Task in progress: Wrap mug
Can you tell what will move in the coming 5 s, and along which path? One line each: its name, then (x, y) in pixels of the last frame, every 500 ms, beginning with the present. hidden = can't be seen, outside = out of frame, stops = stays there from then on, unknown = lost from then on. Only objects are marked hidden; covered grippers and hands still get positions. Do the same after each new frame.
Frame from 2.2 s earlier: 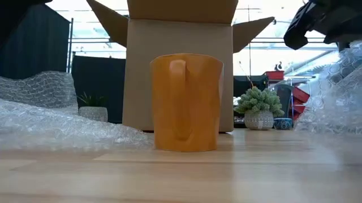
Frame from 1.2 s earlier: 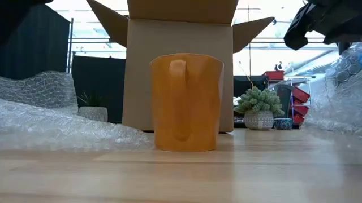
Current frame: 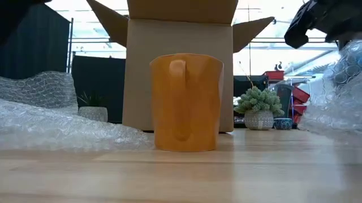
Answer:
bubble wrap bundle: (338, 97) (338, 97) (338, 97) (338, 96) (329, 90) (335, 81) (341, 72) (346, 62) (347, 58) (348, 61) (347, 62)

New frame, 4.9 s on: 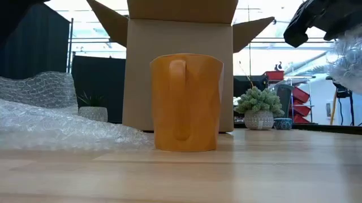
bubble wrap bundle: (348, 61) (343, 67) (342, 68) (342, 68) (342, 68) (343, 72) (340, 67) (340, 66) (340, 69) stops

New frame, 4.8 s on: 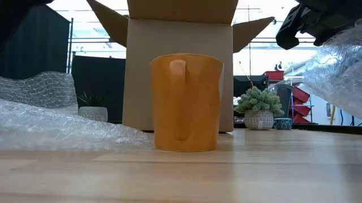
bubble wrap bundle: (338, 70) (338, 70) (339, 70) (348, 54) (353, 58) (354, 61) (354, 62) (354, 63) (354, 64) (347, 91) (344, 96)

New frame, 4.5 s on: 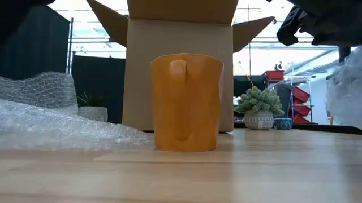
bubble wrap bundle: (347, 91) (344, 96) (340, 101) (338, 105) (337, 107) (337, 109) (337, 109) (339, 112) (343, 116) stops

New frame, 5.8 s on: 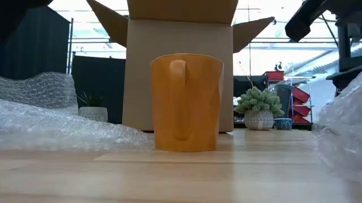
bubble wrap bundle: (344, 117) hidden hidden (355, 88) (358, 88) (359, 85) (357, 83) (352, 92) (349, 104) hidden hidden

